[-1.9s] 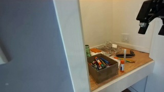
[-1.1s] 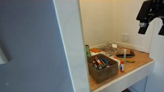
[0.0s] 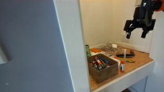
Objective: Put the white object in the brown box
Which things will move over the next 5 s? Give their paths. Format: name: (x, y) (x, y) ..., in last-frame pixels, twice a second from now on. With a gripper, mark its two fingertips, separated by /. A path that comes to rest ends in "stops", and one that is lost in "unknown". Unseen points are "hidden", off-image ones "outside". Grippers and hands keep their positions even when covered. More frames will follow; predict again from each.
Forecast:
white stick: (125, 56) (125, 56) (125, 56) (125, 56) (125, 56) (125, 56) (125, 56) (125, 56) (125, 55) (122, 50) (112, 45)
gripper: (142, 38)/(128, 38) (134, 41)/(122, 42) (131, 43)/(121, 44) (131, 43)/(121, 44) (131, 45)/(120, 47) (129, 49)/(120, 50) (130, 52)/(121, 53) (129, 56)/(123, 56) (126, 56)/(124, 57) (125, 50)/(123, 51) (114, 45)/(112, 46)

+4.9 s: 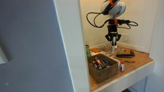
white stick: (114, 45) (105, 42) (104, 42) (103, 43) (102, 47) (100, 51) (100, 55) (101, 61) (102, 65) stops
gripper: (116, 46)/(114, 46) (106, 43)/(104, 43) (105, 43)/(103, 43) (105, 44)/(103, 44) (102, 48)/(100, 48) (101, 52)/(99, 53) (100, 55)/(98, 56) (101, 58)/(99, 59) (100, 54)/(94, 56) (109, 42)/(101, 45) (121, 36)/(113, 38)

